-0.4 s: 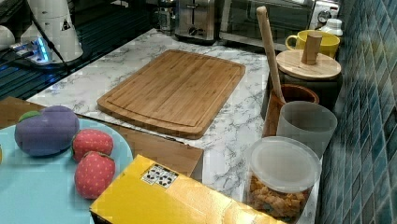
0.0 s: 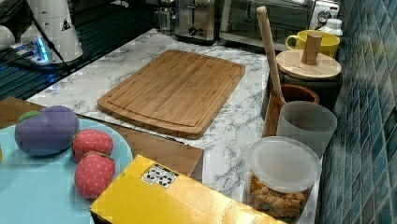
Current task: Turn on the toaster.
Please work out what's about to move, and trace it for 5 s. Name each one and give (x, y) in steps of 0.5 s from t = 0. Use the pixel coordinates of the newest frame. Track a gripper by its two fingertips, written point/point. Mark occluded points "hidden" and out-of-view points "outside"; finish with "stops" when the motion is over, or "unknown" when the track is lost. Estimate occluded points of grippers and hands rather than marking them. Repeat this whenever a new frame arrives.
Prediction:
toaster lever: (192, 6) (192, 6) (192, 6) (192, 6) (192, 6) (192, 6) (192, 6) (192, 7) (192, 7) (192, 10) (192, 17)
robot gripper: outside outside outside outside outside outside (187, 4)/(193, 4) (187, 5)/(193, 5) (188, 6)/(193, 6) (188, 8)/(194, 8) (188, 15)/(194, 15)

